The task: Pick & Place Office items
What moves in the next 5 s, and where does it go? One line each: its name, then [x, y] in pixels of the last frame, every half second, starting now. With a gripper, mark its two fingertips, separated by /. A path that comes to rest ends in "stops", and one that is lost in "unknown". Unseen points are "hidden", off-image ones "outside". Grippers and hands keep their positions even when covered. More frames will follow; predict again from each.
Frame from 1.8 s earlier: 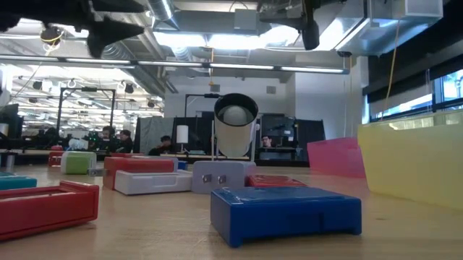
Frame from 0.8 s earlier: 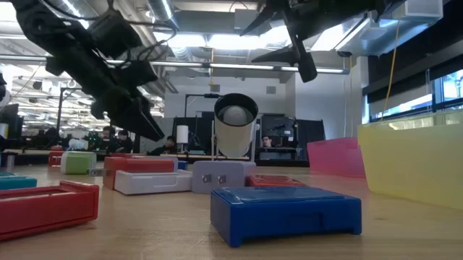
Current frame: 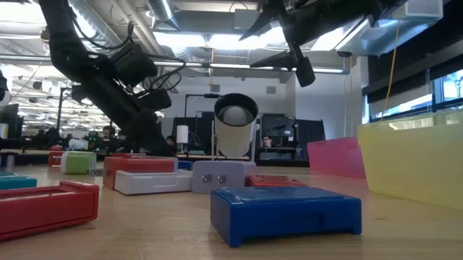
small blue box: [181, 165] [181, 165] [180, 165] [181, 150] [193, 118] [219, 72] [227, 51] [227, 45] [228, 47] [229, 48] [228, 53]
robot's left gripper: [169, 166]/[170, 166] [182, 129]/[181, 128] [169, 167]/[169, 168] [171, 165]/[173, 166] [194, 96]/[196, 92] [221, 66]/[224, 64] [213, 70]/[217, 70] [223, 48]/[228, 45] [222, 56]/[226, 53] stops
robot's right gripper: [239, 41]/[250, 65] [237, 39]/[248, 64] [236, 38]/[246, 63] [235, 37]/[246, 63] [238, 42]/[247, 67] [219, 26]/[226, 51] [223, 20]/[232, 45] [225, 37]/[236, 61] [227, 39]/[235, 55] [227, 39]/[234, 54] [229, 42]/[232, 49]

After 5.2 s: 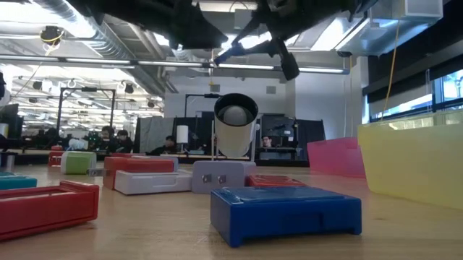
small blue box: [228, 54] [284, 82] [341, 106] hidden hidden hidden hidden hidden hidden hidden hidden
robot's left gripper: [223, 46]/[228, 42] [215, 62]/[223, 57] [207, 91]/[219, 82] [202, 103]/[216, 94] [190, 124]/[206, 116] [191, 130]/[196, 123] [205, 143]/[199, 148] [221, 164]/[223, 168] [207, 148]/[208, 149] [200, 159]/[202, 162] [202, 159]/[205, 161]
robot's right gripper: [231, 48]/[235, 55] [287, 70]/[292, 74] [342, 112]/[348, 113] [358, 139]/[367, 141] [342, 137]/[362, 141] [296, 79]/[312, 90] [280, 59]/[293, 73] [280, 59]/[293, 73] [281, 61]/[294, 74] [282, 63]/[295, 76] [283, 64]/[297, 77]

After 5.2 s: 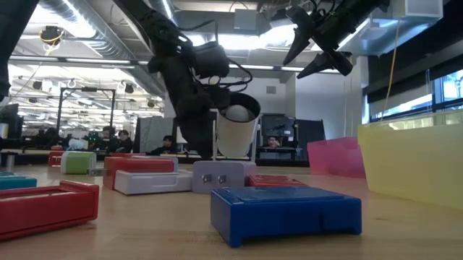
robot's left gripper: [209, 160]/[211, 157] [199, 161]/[197, 162] [211, 170]/[211, 173] [215, 152]/[221, 152] [182, 108]/[188, 102] [165, 48]/[170, 34] [152, 24]/[156, 8] stops
robot's right gripper: [283, 64]/[297, 77] [283, 64]/[296, 77] [283, 64]/[297, 77] [282, 66]/[295, 79] [248, 102]/[261, 111] [229, 127]/[243, 134] [227, 128]/[245, 132] [225, 171]/[244, 170] [230, 173]/[242, 172] [260, 119]/[269, 123] [333, 101]/[344, 102]

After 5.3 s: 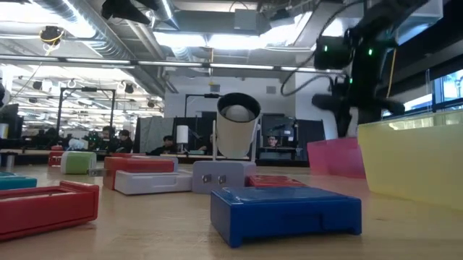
red charger: [61, 159] [61, 159] [61, 159] [61, 159] [61, 159] [60, 159] [60, 159] [107, 122] [171, 68] [195, 53] [201, 60]
robot's left gripper: [150, 23]/[158, 10] [148, 24]/[158, 12] [136, 53]/[150, 44] [98, 92]/[116, 91] [57, 139]/[79, 144] [56, 158]/[82, 160] [59, 165]/[78, 166] [109, 133]/[123, 129] [181, 64]/[189, 57] [202, 72]/[208, 68] [206, 71]/[213, 67]
robot's right gripper: [339, 142]/[353, 143] [317, 162]/[331, 164] [311, 161]/[330, 165] [323, 140]/[344, 145] [322, 98]/[341, 109] [322, 94]/[341, 105] [322, 93]/[340, 105] [306, 74]/[322, 91] [281, 34]/[288, 58] [236, 36]/[245, 60] [209, 44]/[222, 66]

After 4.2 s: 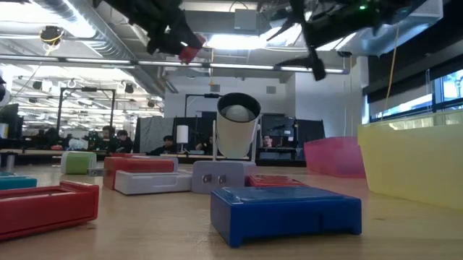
red charger: [192, 48] [197, 56] [203, 63] [207, 63] [211, 63] [222, 63] [258, 54] [311, 37] hidden hidden hidden
robot's left gripper: [195, 56]/[202, 49] [204, 74]/[211, 70] [206, 71]/[213, 67] [211, 66]/[215, 64] [212, 64]/[216, 63] [212, 63]/[220, 56] [210, 63]/[221, 52] [210, 63]/[220, 53] [210, 62]/[219, 55] [207, 68]/[215, 61] [202, 74]/[210, 68]
robot's right gripper: [264, 40]/[272, 63] [226, 47]/[238, 69] [205, 46]/[218, 68] [201, 55]/[215, 76] [204, 58]/[210, 68] [209, 57]/[214, 67] [248, 49]/[254, 58] [313, 27]/[320, 40] [437, 14]/[454, 27] outside outside

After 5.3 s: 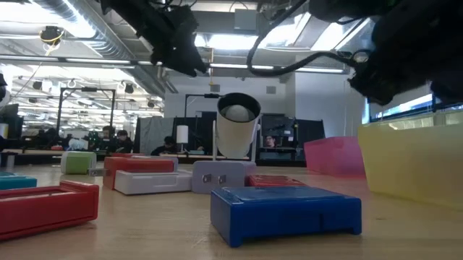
red charger: [127, 160] [127, 160] [127, 160] [127, 160] [126, 160] [124, 160] [133, 148] [154, 127] [199, 83] [205, 75] [205, 74]
robot's left gripper: [196, 76]/[206, 72] [162, 103]/[179, 100] [139, 137]/[159, 137] [129, 155]/[149, 159] [122, 143]/[142, 146] [111, 153]/[131, 158] [113, 165]/[131, 167] [153, 129]/[165, 127] [199, 87]/[208, 87] [202, 83]/[213, 81] [203, 80]/[212, 80]
robot's right gripper: outside [439, 84]/[446, 93] [365, 88]/[373, 89] [351, 91]/[360, 92] [324, 86]/[334, 88] [321, 86]/[333, 88] [315, 82]/[327, 85] [280, 58]/[291, 70] [228, 53]/[235, 73] [204, 54]/[215, 80] [198, 61]/[206, 78]

